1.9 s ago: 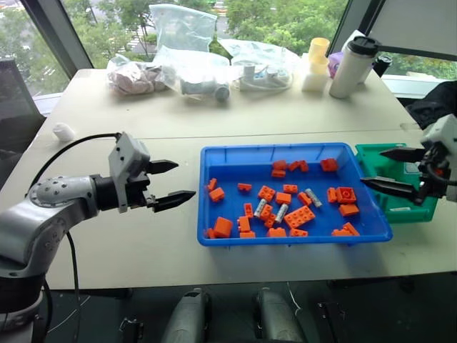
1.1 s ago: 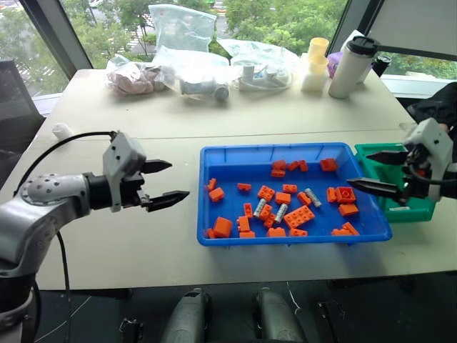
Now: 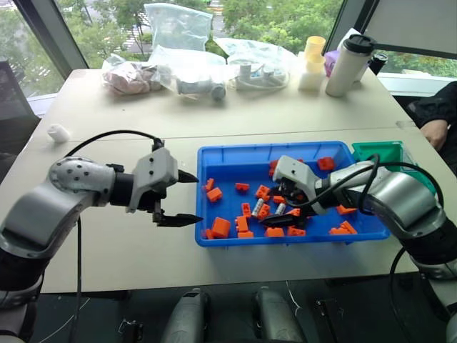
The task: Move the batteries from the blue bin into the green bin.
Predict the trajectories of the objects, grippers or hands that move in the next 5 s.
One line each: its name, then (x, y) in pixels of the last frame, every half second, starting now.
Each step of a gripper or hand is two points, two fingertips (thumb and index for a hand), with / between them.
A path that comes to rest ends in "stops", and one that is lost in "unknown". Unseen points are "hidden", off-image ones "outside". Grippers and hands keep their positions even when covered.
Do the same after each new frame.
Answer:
silver battery: (259, 208) (249, 210) (244, 213) (243, 214) (243, 214) (242, 213) (241, 212) (336, 154) (390, 140) (382, 167) hidden
square orange brick: (265, 212) (263, 209) (273, 173) hidden (277, 161) hidden hidden (277, 161) stops
narrow orange brick: (248, 210) (236, 210) (229, 211) stops
left gripper: (199, 181)/(204, 219) (200, 177)/(206, 214) (202, 175)/(209, 211) (203, 176)/(210, 212) (201, 175)/(210, 210) (199, 175)/(208, 210) (197, 176)/(207, 211) (225, 153)/(236, 188) (241, 144)/(250, 180) (239, 148)/(248, 183) (228, 164)/(232, 200)
right gripper: (266, 193)/(259, 222) (263, 198)/(257, 217) (272, 168)/(268, 183) (255, 177)/(259, 208) (239, 195)/(254, 226) (234, 200)/(250, 224) (232, 202)/(247, 219) (338, 147)/(328, 161) (396, 135)/(377, 146) (397, 142)/(372, 159) (338, 156)/(318, 181)
human hand: (441, 145)/(433, 149) (441, 145)/(433, 149) (441, 145)/(434, 150) (440, 144)/(432, 149) (439, 144)/(431, 149) (438, 144)/(431, 149) (440, 144)/(433, 149) outside outside outside (453, 136)/(444, 141)

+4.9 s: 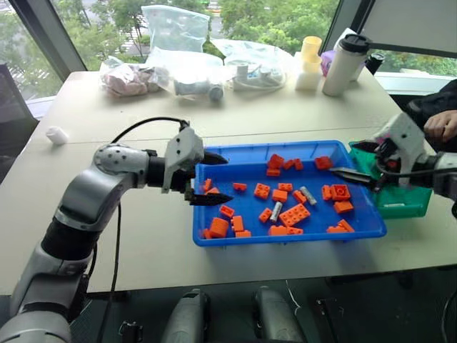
silver battery: (278, 212) (278, 212) (278, 212) (279, 213) (279, 212) (279, 200) (362, 169) (392, 169) hidden hidden hidden
left gripper: (228, 161)/(233, 197) (225, 174)/(228, 212) (225, 173)/(229, 210) (225, 172)/(230, 208) (226, 171)/(231, 207) (227, 169)/(233, 206) (252, 150)/(259, 187) (261, 141)/(269, 178) (245, 150)/(250, 188) (238, 158)/(242, 196) (236, 161)/(242, 199)
right gripper: (351, 145)/(328, 169) (286, 199)/(276, 227) (282, 199)/(275, 226) (278, 198)/(273, 225) (276, 201)/(273, 223) (277, 190)/(274, 209) (365, 161)/(347, 175) (411, 147)/(384, 165) (364, 153)/(346, 180) (320, 170)/(320, 203) (305, 184)/(318, 215)
human hand: (453, 136)/(444, 141) outside outside outside outside outside outside (453, 114)/(443, 119) (417, 109)/(410, 107) (396, 104)/(391, 99) (394, 102)/(389, 97)

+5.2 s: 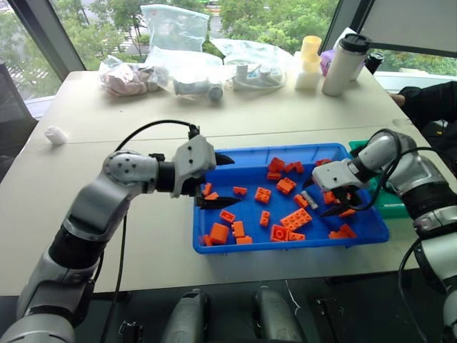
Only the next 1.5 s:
silver battery: (311, 200) (344, 185) (377, 170) (406, 157)
left gripper: (235, 162)/(241, 199) (245, 151)/(252, 188) (254, 140)/(262, 176) (264, 133)/(272, 169)
right gripper: (302, 187)/(320, 216) (342, 174)/(346, 197) (382, 161)/(371, 179) (416, 151)/(393, 164)
human hand: (394, 102)/(389, 97) (392, 99)/(387, 93) (390, 96)/(384, 89) (386, 94)/(381, 86)

